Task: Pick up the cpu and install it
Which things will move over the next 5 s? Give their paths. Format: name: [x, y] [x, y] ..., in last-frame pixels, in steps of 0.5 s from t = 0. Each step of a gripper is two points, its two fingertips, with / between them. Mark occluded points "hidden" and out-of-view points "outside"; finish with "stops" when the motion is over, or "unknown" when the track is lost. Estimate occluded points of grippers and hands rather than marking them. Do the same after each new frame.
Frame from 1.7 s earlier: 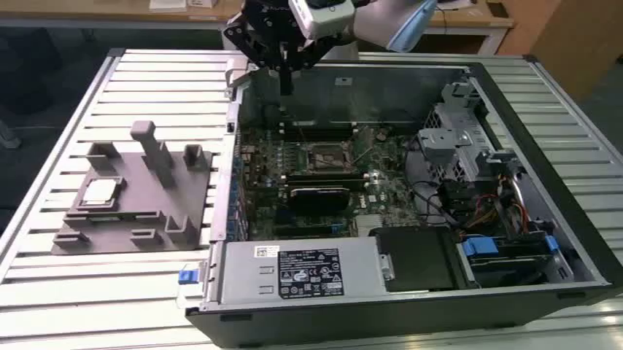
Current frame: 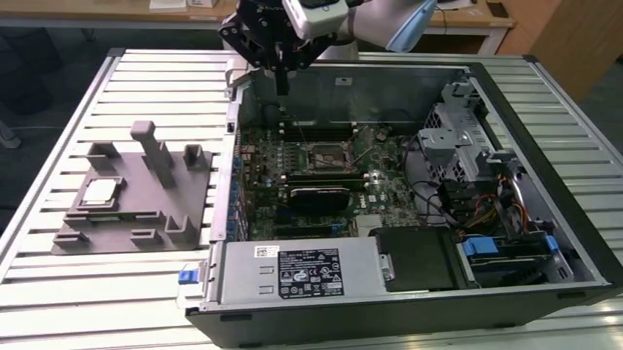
gripper: [283, 91]/[283, 91] [276, 91]/[276, 91] [266, 91]/[266, 91] [255, 91]/[255, 91] [245, 91]/[244, 91] [234, 91]/[233, 91] [223, 91]/[223, 91] [211, 91]/[211, 91] [199, 91]/[199, 91] [189, 91]/[188, 91] [179, 91]/[178, 91]

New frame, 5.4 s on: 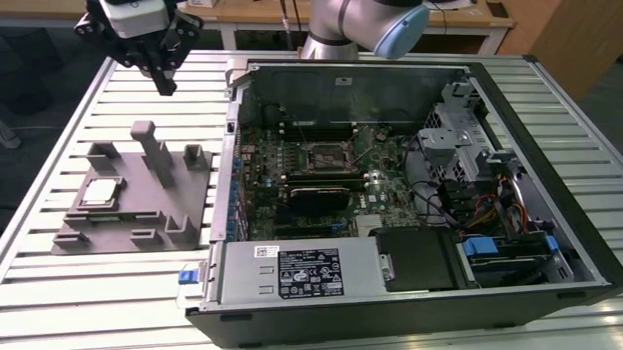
gripper: [170, 91]/[169, 91] [158, 91]/[157, 91] [145, 91]/[145, 91] [133, 92]/[133, 92] [124, 93]/[123, 93] [116, 96]/[116, 96] [110, 98]/[109, 98] [103, 100]/[103, 100] [97, 103]/[97, 103] [94, 108]/[94, 108] [94, 113]/[94, 113]

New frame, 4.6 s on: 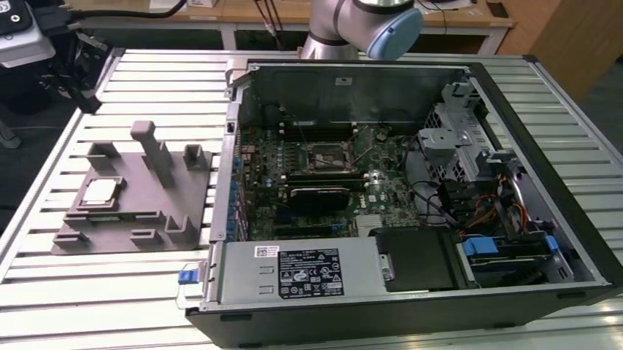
gripper: [94, 109]/[94, 109] [94, 114]/[94, 114] [95, 119]/[94, 119] [95, 124]/[95, 124] [94, 128]/[94, 128] [93, 131]/[93, 131] [93, 131]/[93, 131] [92, 131]/[92, 131] [90, 132]/[89, 132] stops

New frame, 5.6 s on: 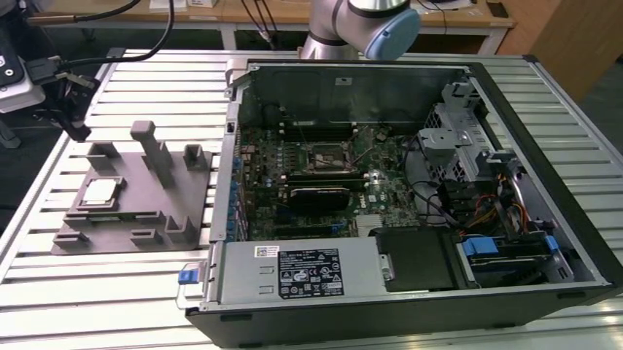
gripper: [84, 136]/[84, 136] [83, 137]/[83, 137] [83, 139]/[82, 139] [82, 141]/[81, 141] [81, 142]/[81, 142] [81, 145]/[80, 145] [81, 147]/[80, 147] [81, 150]/[80, 150] [80, 153]/[80, 153] stops

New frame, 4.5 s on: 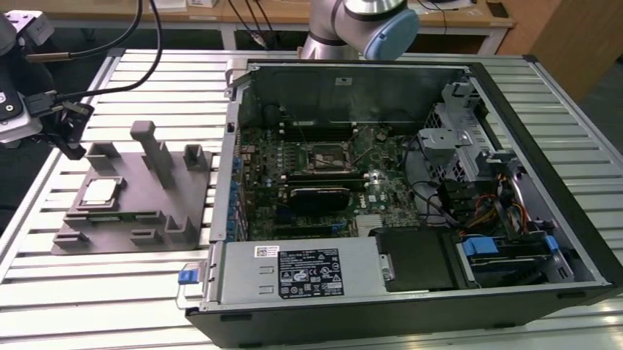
gripper: [80, 155]/[80, 155] [80, 158]/[79, 158] [80, 160]/[79, 160] [79, 162]/[79, 162] [81, 165]/[80, 165] [83, 169]/[83, 169] [86, 172]/[86, 172] [88, 176]/[88, 176] [90, 178]/[90, 178] [92, 181]/[92, 181] [94, 183]/[94, 183]

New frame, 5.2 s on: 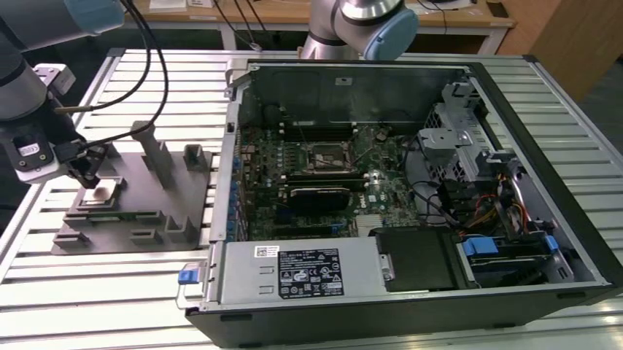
gripper: [95, 184]/[94, 184] [97, 184]/[97, 184] [100, 185]/[99, 185] [101, 186]/[100, 186] [101, 187]/[100, 187] [101, 188]/[100, 188] [106, 188]/[96, 187] [111, 187]/[90, 187] [115, 187]/[86, 186] stops

